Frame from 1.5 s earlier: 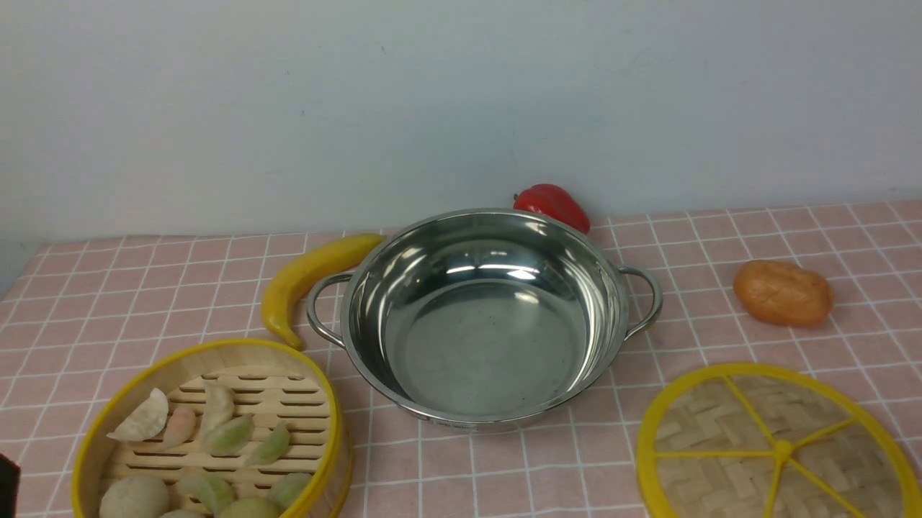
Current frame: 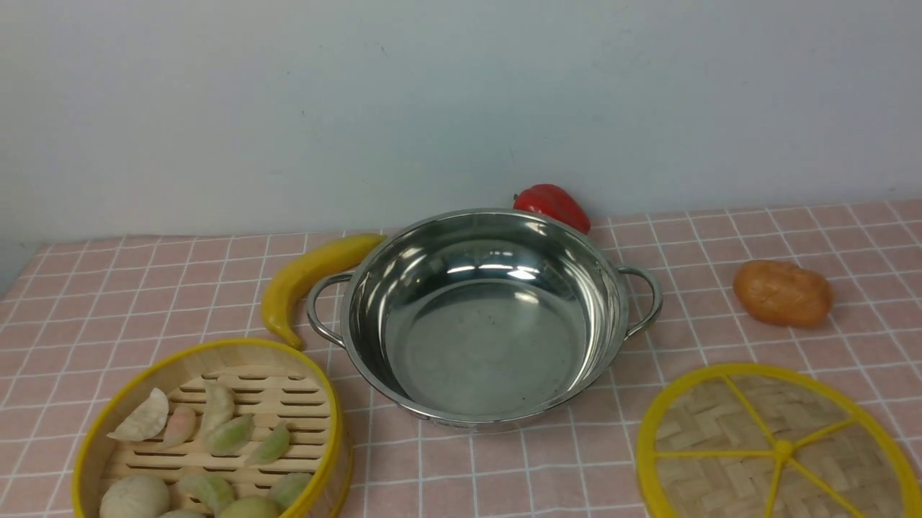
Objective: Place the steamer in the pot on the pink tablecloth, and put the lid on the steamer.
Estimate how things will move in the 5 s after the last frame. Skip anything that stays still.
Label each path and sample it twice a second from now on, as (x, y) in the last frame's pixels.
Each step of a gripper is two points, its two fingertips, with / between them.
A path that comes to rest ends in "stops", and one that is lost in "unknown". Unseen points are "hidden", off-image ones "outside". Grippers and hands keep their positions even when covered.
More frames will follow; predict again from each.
bamboo steamer with dumplings: (212, 456) (212, 456) (212, 456) (212, 456) (188, 459) (224, 355) (349, 257) (468, 279) (481, 304) (484, 314) (483, 316)
robot's left gripper: outside outside outside/(38, 457) (61, 479)/(94, 468) (85, 491)/(91, 489) outside/(3, 383) (272, 223)/(278, 224) (374, 261)/(379, 261) (384, 284)/(388, 285) (389, 296)/(393, 297) (378, 265)/(411, 269)

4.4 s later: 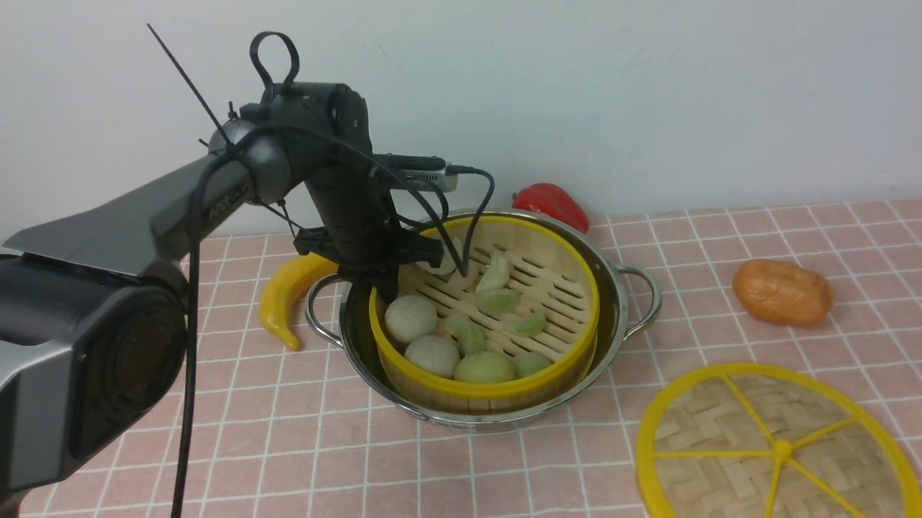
woven lid with yellow rim: (781, 462) (781, 462) (781, 462) (781, 462) (781, 462) (781, 462) (790, 453) (774, 386) (519, 237) (507, 259) (496, 282)
robot's left gripper: (389, 297)/(394, 297) (382, 289)/(407, 291) outside outside outside (21, 391)/(22, 391) stops
robot's right gripper: outside outside outside (788, 350)/(814, 346) (825, 388)/(860, 381) (783, 435)/(814, 428) (776, 441)/(794, 436) (808, 329)/(829, 323) (521, 201)/(537, 194) (496, 233)/(511, 226) (475, 266)/(490, 258)

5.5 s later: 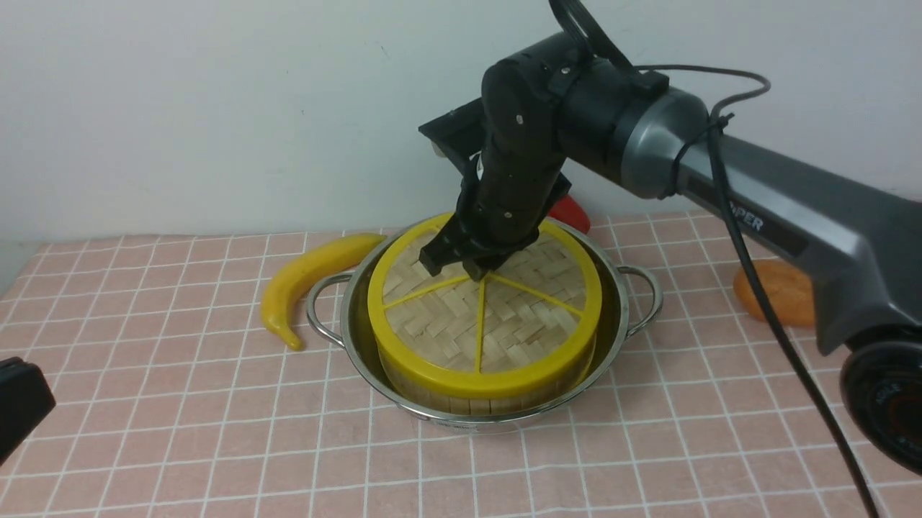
robot's right gripper: (474, 269)/(488, 261) (466, 252)/(480, 244) (467, 260)/(481, 252) (471, 263)/(485, 255) (477, 249)/(492, 241) (479, 261)/(493, 253) stops

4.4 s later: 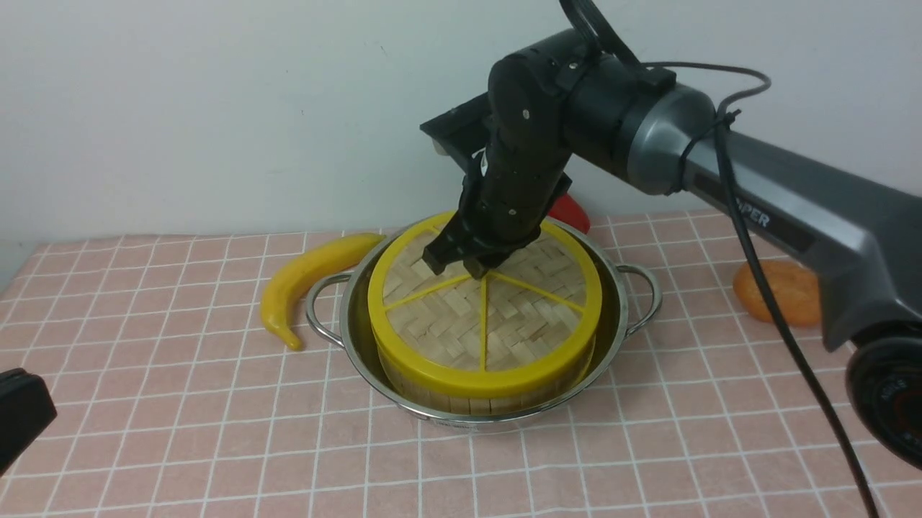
robot's right gripper: (473, 267)/(487, 259) (473, 266)/(487, 258) (472, 262)/(486, 254) (486, 256)/(500, 248) (476, 260)/(490, 253) (471, 262)/(485, 254) (468, 266)/(482, 259) (441, 226)/(475, 210) outside (779, 91)/(779, 91) (773, 243)/(775, 243)

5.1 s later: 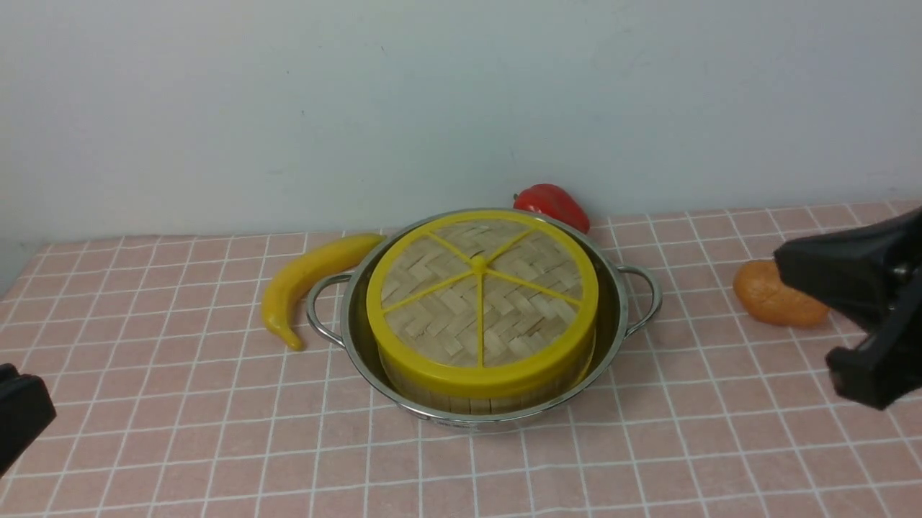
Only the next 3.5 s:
robot's left gripper: (9, 390)/(28, 400) (7, 389)/(30, 401) (4, 388)/(33, 403) (3, 387)/(35, 404) outside/(20, 444) outside stops
robot's right gripper: (805, 244)/(807, 242) outside outside outside outside outside stops

